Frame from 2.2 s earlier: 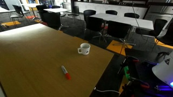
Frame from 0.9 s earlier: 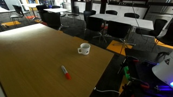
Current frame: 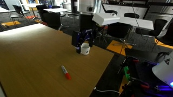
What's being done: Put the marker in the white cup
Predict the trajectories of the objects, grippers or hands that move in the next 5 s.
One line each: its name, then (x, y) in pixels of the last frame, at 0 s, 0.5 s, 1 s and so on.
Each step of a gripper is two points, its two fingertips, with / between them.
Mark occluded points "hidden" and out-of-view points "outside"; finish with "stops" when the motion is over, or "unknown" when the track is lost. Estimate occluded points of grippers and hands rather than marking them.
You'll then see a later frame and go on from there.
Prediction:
gripper: (89, 47)/(78, 52) (86, 57)/(75, 65) (84, 59)/(73, 67) (82, 61)/(71, 68) (75, 64)/(64, 71) (71, 64)/(60, 71) (70, 66)/(59, 72) (68, 67)/(59, 72) (68, 68)/(60, 72) (66, 70)/(63, 71) (65, 68)/(62, 70)

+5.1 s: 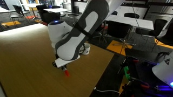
marker with red cap: (65, 70) (66, 59) (68, 50) (72, 46) (76, 43) (79, 40) (82, 38) (83, 37) (84, 35) (87, 36) (89, 38)
gripper: (65, 67)/(62, 69) (66, 56)/(64, 57) (69, 48)/(66, 49) (73, 44)/(70, 44) (80, 39)/(77, 39) (84, 36)/(81, 35) (84, 35)/(82, 35) (84, 35)/(82, 34) (86, 32)/(84, 32) (88, 33)/(86, 33) (91, 34)/(89, 34)

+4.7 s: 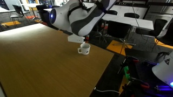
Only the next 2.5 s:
marker with red cap: (88, 36) (89, 39) hidden hidden (85, 46) (85, 46)
gripper: (89, 34)/(87, 34) (91, 35)/(89, 35) (88, 36)/(86, 36) (86, 39)/(83, 39) (86, 37)/(78, 37) (86, 30)/(78, 29)

